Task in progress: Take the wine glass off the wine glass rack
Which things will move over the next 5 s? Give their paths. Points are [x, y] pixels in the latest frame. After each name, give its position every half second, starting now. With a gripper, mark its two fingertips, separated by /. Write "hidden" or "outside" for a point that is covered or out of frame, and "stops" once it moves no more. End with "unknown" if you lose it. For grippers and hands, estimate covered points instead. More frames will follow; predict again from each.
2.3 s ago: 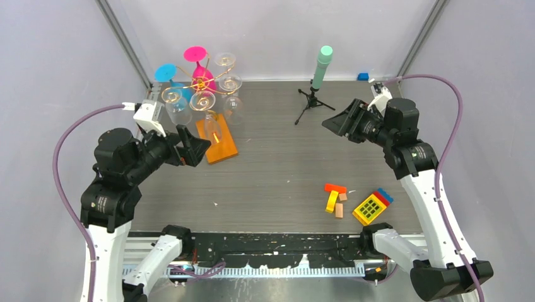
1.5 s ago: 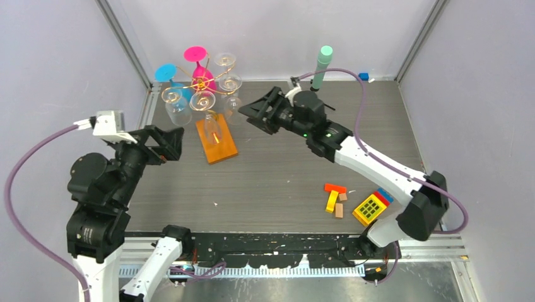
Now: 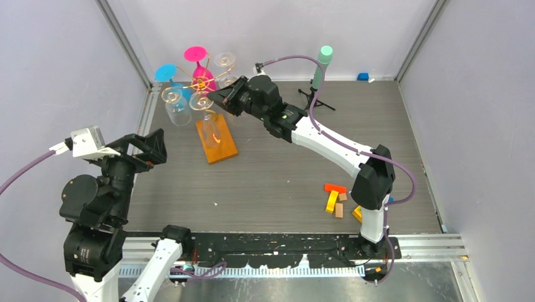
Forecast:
clear champagne flute: [209, 123] [206, 120] [203, 118] [202, 116] [213, 114] [219, 114] [229, 128] [230, 145] [227, 153] [225, 150] [219, 137]
robot's left gripper: [129, 134]/[161, 126] [129, 135]/[161, 126] [129, 135]/[161, 127] [130, 135]/[162, 127] [147, 133]/[178, 129] [167, 133]/[195, 134] [202, 134]/[224, 147] [222, 126]/[234, 143] [234, 135]/[239, 144] [237, 139]/[238, 140] [217, 110]/[218, 111]
robot's right gripper: [209, 97]/[209, 97] [203, 101]/[203, 101] [198, 95]/[198, 95] [198, 91]/[198, 91] [211, 84]/[211, 84] [223, 87]/[224, 87] [238, 103]/[239, 104] [238, 116]/[238, 116] [236, 121]/[236, 121] [234, 119]/[235, 122] [258, 130]/[264, 143]

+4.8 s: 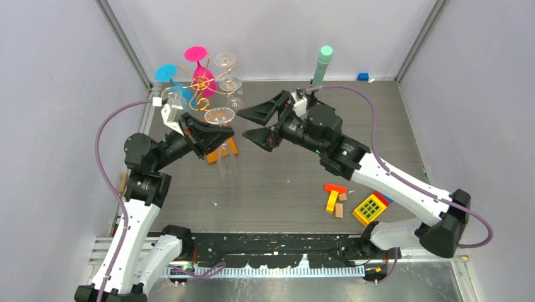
clear champagne flute: [224, 145] [213, 128] [213, 122] [212, 121] [222, 122] [278, 118] [305, 127] [291, 140] [283, 137] stops
robot's left gripper: [231, 128]/[232, 129] [195, 94]/[196, 94] [190, 92]/[190, 91] [190, 94]/[190, 93] [197, 107]/[201, 100] [198, 128]/[216, 133] [180, 141]/[206, 143] [175, 145]/[202, 147] [174, 145]/[201, 147] [172, 145]/[200, 147] [159, 139]/[189, 136]
robot's right gripper: [239, 112]/[244, 132] [256, 138]/[259, 148] [242, 132]/[240, 136] [236, 127]/[236, 128] [242, 126]/[242, 126] [301, 109]/[301, 109] [299, 144]/[299, 144] [291, 144]/[291, 144] [283, 137]/[283, 136] [279, 132]/[288, 128] [272, 123]/[285, 118]

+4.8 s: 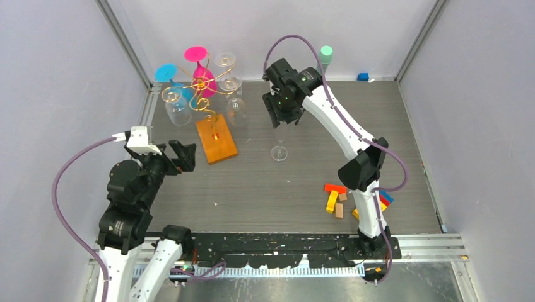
robot's left gripper: [166, 144]/[194, 143] [154, 122]/[182, 112] [147, 104]/[170, 92] [150, 99]/[165, 91] [158, 99]/[170, 92] [160, 100]/[167, 95] [163, 100]/[167, 96] [163, 96]/[165, 95] [167, 94]/[168, 92] stops
robot's right gripper: [275, 127]/[286, 122] [272, 122]/[285, 119] [283, 136]/[293, 134] [286, 142]/[289, 142] [288, 142]/[291, 142] [290, 143]/[293, 143] stops

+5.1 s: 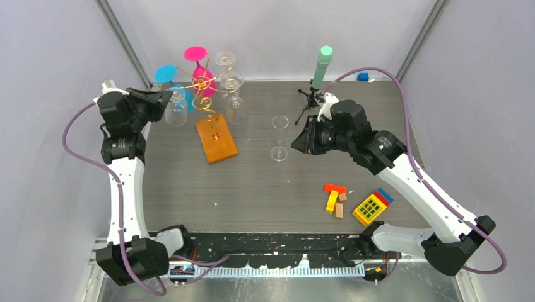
robot's right gripper: [293, 145]/[295, 145] [293, 145]/[295, 145] [291, 145]/[298, 145] [289, 145]/[299, 145] [289, 145]/[299, 145] [289, 145]/[299, 145] [289, 145]/[299, 145] [289, 145]/[299, 145] [289, 144]/[299, 144] [287, 144]/[297, 144] [269, 145]/[280, 144]

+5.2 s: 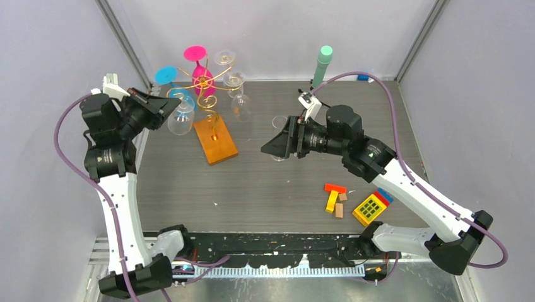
wide clear goblet: [181, 115] [181, 111] [210, 100] [227, 100] [234, 110] [251, 111] [278, 105] hidden [311, 140] [309, 144] [308, 145]
robot's left gripper: [178, 100]/[178, 100] [176, 97]/[176, 96] [197, 81]/[196, 81] [208, 84]/[208, 83] [210, 94]/[209, 94] [223, 106]/[210, 95] [214, 130]/[222, 131] [204, 148]/[223, 154] [202, 151]/[223, 157] [200, 152]/[222, 158] [195, 152]/[219, 157]
robot's right gripper: [262, 149]/[273, 147] [243, 151]/[255, 150] [240, 127]/[248, 129] [249, 111]/[253, 112] [239, 120]/[238, 119] [246, 124]/[246, 124] [300, 103]/[301, 103] [324, 115]/[326, 116] [303, 141]/[305, 141] [301, 146]/[303, 146] [298, 139]/[304, 139]

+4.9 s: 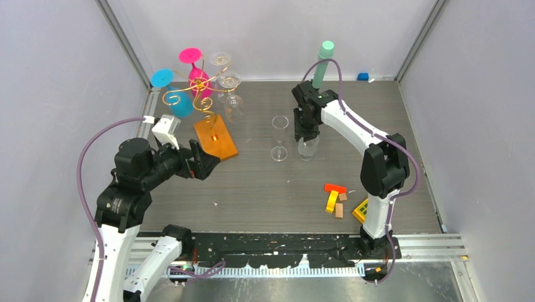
round clear wine glass: [233, 98] [233, 98] [233, 98] [233, 98] [233, 98] [233, 98] [233, 98] [237, 98] [232, 100] [225, 92] [236, 78]
robot's left gripper: [196, 152]/[220, 157] [186, 151]/[211, 155] [176, 150]/[204, 152] stops
robot's right gripper: [298, 140]/[304, 141] [292, 122]/[300, 123] [255, 67]/[264, 76] [238, 68]/[248, 78] [235, 71]/[244, 81] [233, 77]/[238, 82] [235, 79]/[236, 80] [235, 79]/[236, 79] [231, 81]/[232, 82] [222, 73]/[223, 73] [236, 60]/[236, 60]

